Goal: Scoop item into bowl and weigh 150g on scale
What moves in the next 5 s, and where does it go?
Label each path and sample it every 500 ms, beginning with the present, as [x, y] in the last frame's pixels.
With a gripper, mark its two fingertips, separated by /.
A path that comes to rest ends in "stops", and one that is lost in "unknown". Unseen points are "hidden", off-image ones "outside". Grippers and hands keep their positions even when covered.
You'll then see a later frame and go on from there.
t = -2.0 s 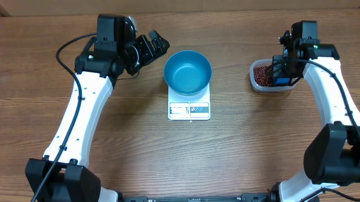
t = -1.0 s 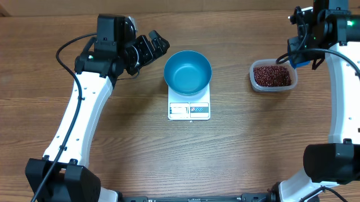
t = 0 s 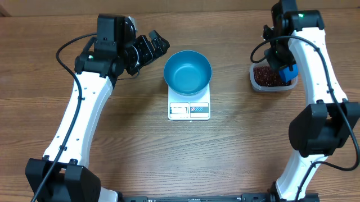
blue plastic scoop: [287, 70] [285, 73] [281, 75] [279, 76] [278, 76] [276, 75] stops
robot's left gripper: [147, 59]/[168, 44] [147, 59]/[168, 44] [147, 59]/[168, 44] [147, 59]/[168, 44] [147, 59]/[168, 44] [147, 59]/[168, 44] [147, 59]/[168, 44] [147, 59]/[168, 44] [147, 59]/[168, 44] [146, 64]/[168, 51] [146, 67]/[170, 59]
robot's right gripper: [283, 66]/[283, 66] [282, 65]/[282, 65] [273, 73]/[273, 73] [268, 75]/[268, 75] [270, 74]/[270, 74] [270, 75]/[270, 75] [269, 75]/[269, 75] [272, 75]/[272, 75] [277, 74]/[277, 74] [279, 76]/[279, 76] [277, 76]/[277, 76]

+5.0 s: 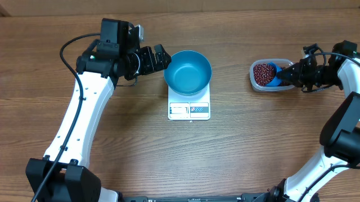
robot's left gripper: [146, 67]/[170, 59] [155, 74]/[176, 72] [183, 98]/[185, 99] [198, 97]/[198, 97] [202, 106]/[202, 106] [202, 101]/[202, 101] [196, 101]/[196, 101] [196, 101]/[196, 101] [196, 101]/[196, 101] [189, 109]/[189, 109] [188, 110]/[188, 110]

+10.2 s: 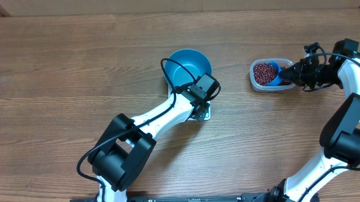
robot's left gripper: [193, 109]/[193, 109] [193, 109]/[193, 109] [193, 108]/[193, 108] [193, 108]/[193, 109] [196, 103]/[196, 103] [194, 96]/[194, 96] [133, 59]/[133, 59] [79, 56]/[79, 55] [93, 63]/[93, 63] [121, 50]/[122, 50] [126, 56]/[129, 54]

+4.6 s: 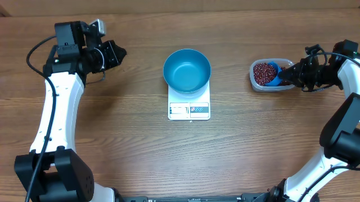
blue plastic scoop: [275, 74] [280, 76] [283, 75] [284, 74] [288, 69] [292, 62] [294, 58] [292, 56] [261, 52] [223, 50] [208, 55]
robot's left gripper: [125, 53]/[126, 52] [124, 57]/[130, 54] [116, 61]/[136, 51] stops
robot's right gripper: [278, 76]/[278, 76] [286, 79]/[286, 79] [292, 77]/[292, 77] [292, 77]/[292, 77] [295, 72]/[295, 72] [302, 66]/[302, 66] [303, 64]/[303, 64] [303, 62]/[303, 62] [267, 57]/[267, 57] [233, 50]/[233, 50] [208, 54]/[208, 54]

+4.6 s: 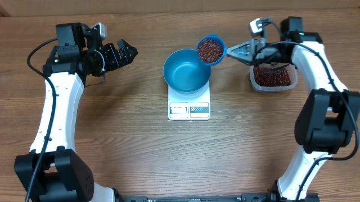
blue plastic scoop: [216, 50] [206, 56] [196, 62] [191, 63] [192, 56] [190, 57] [187, 58] [187, 57] [193, 53] [225, 47] [268, 59]
robot's right gripper: [226, 53]/[226, 53] [203, 54]/[203, 54] [202, 55]/[202, 55] [191, 64]/[191, 64] [194, 57]/[194, 57] [192, 57]/[192, 57] [191, 58]/[191, 58] [190, 56]/[190, 56] [191, 54]/[191, 54] [237, 40]/[237, 40] [282, 55]/[282, 55]

